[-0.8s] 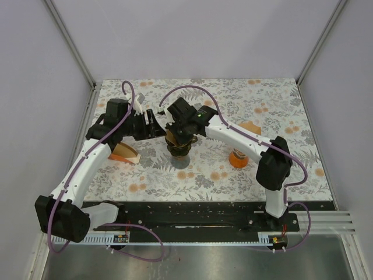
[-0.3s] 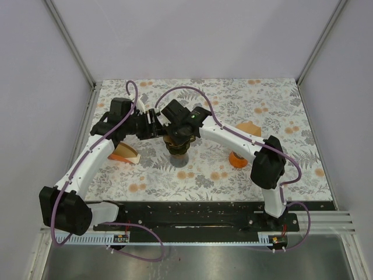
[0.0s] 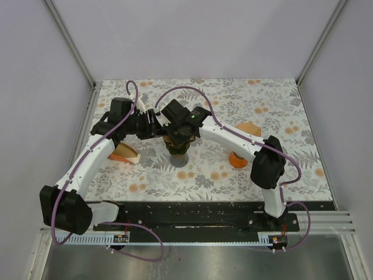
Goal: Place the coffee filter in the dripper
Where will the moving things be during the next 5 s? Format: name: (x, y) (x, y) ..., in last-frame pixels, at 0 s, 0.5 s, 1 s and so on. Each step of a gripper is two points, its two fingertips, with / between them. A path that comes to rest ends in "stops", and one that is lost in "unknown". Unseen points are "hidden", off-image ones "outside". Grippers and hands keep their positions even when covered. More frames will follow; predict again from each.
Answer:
robot's right gripper: (177, 142)/(177, 142) (177, 142)/(177, 142) (174, 143)/(174, 142) (173, 142)/(175, 140) (169, 142)/(172, 138) (170, 139)/(174, 130) (169, 162)/(169, 143) (168, 152)/(168, 143) (169, 146)/(169, 145) (169, 156)/(170, 138) (171, 154)/(173, 133)

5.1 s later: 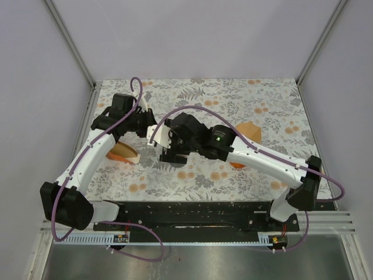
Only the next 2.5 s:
robot's left gripper: (163, 134)/(164, 134) (161, 134)/(167, 133) (150, 122)/(167, 123) (102, 109)/(126, 108) (102, 125)/(124, 124) (108, 130)/(129, 128)
robot's right gripper: (172, 154)/(175, 132) (175, 152)/(180, 129) (197, 121)/(213, 105) (268, 100)/(291, 103) (278, 127)/(297, 137) (276, 132)/(294, 140)

